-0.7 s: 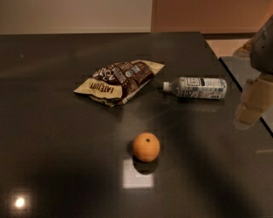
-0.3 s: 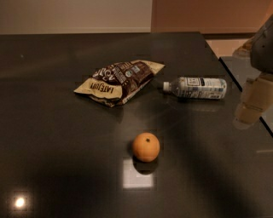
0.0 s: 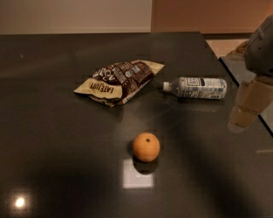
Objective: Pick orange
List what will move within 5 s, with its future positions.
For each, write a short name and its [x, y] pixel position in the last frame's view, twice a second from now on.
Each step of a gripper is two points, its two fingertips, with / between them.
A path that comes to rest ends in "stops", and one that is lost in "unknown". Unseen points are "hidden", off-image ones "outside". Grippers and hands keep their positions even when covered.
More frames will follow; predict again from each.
orange: [146, 147] [146, 147] [146, 147] [146, 147] [146, 147] [146, 147] [146, 147] [146, 147] [147, 145] [150, 138] [155, 121]
robot gripper: [234, 130]/[227, 57] [212, 140]/[202, 68] [191, 152]/[177, 80] [178, 162]/[164, 92] [170, 169]/[155, 100] [165, 175]/[149, 105] [160, 180]/[143, 110] [151, 171]/[141, 125] [147, 161]/[140, 132] [148, 151]/[142, 126] [154, 135]/[148, 109]

